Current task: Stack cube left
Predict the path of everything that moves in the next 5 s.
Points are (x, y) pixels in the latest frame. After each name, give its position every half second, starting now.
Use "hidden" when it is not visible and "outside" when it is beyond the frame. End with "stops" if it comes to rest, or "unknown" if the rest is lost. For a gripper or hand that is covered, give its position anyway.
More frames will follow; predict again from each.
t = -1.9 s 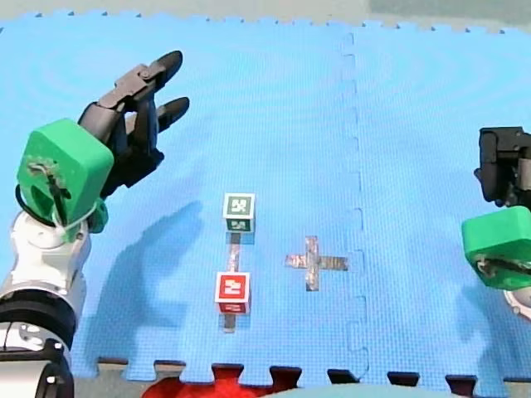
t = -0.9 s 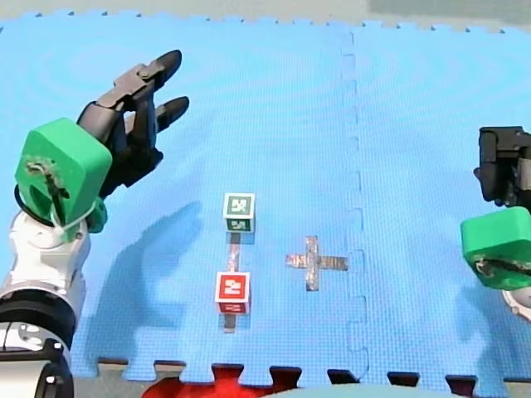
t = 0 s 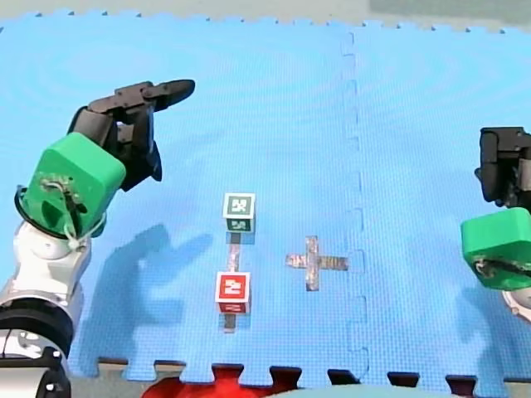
robot's left hand: (155, 144) (162, 172) (148, 187) (139, 193) (157, 213) (191, 245) (198, 260) (179, 290) (187, 289) (194, 293) (207, 313)

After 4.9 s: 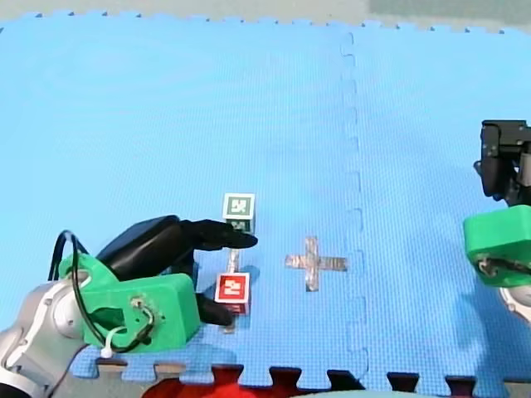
robot's left hand: (210, 306) (213, 315) (208, 315) (205, 313) (206, 312) (198, 302) (194, 295) (200, 294) (205, 310) (206, 297) (205, 292)

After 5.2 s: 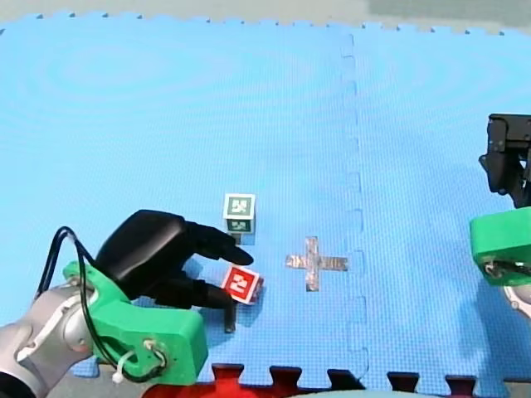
red cube: (243, 284) (251, 266) (265, 233) (279, 200) (292, 207) (312, 216) (326, 215) (318, 224) (310, 226) (317, 224) (318, 231)
robot's left hand: (205, 291) (211, 275) (217, 241) (240, 211) (259, 217) (277, 231) (288, 231) (276, 228) (272, 229) (280, 231) (283, 243)
robot's right hand: (471, 145) (466, 149) (458, 153) (454, 155) (448, 150) (446, 145) (444, 144) (439, 143) (437, 143) (435, 141) (432, 139)

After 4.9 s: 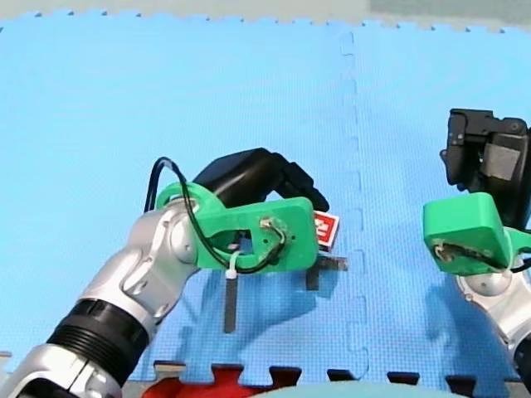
red cube: (319, 230) (315, 236) (314, 238) (309, 243) (307, 244) (307, 245) (307, 245) (306, 245) (305, 247) stops
robot's left hand: (284, 240) (281, 246) (282, 247) (274, 250) (272, 251) (272, 251) (271, 253) (269, 256) (265, 257) stops
robot's right hand: (432, 139) (432, 139) (432, 139) (431, 139) (431, 138) (429, 139) (424, 139) (421, 134) (417, 129) stops

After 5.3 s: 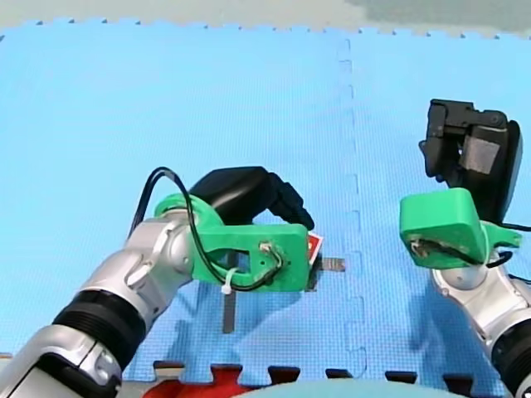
red cube: (303, 250) (304, 247) (305, 242) (304, 240) (307, 240) stops
robot's left hand: (266, 265) (265, 265) (271, 258) (271, 260) (281, 270) (245, 226) (234, 206) (207, 198) (171, 185) (164, 196) (160, 196)
robot's right hand: (412, 130) (408, 130) (406, 130) (404, 130) (406, 129) (404, 131) (402, 132) (402, 137) (406, 147) (407, 148) (418, 152)

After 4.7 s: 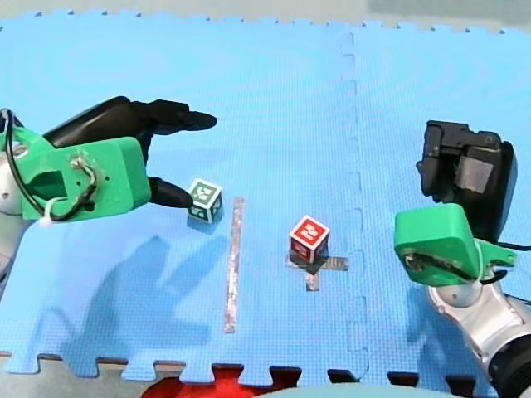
robot's left hand: (164, 198) (157, 190) (158, 182) (151, 183) (152, 189) (158, 204) (154, 224) (152, 233) (155, 237) (161, 236) (162, 236)
robot's right hand: (409, 150) (425, 155) (438, 159) (441, 158) (448, 156) (453, 154) (455, 154) (456, 155) (457, 156) (455, 159) (454, 161)

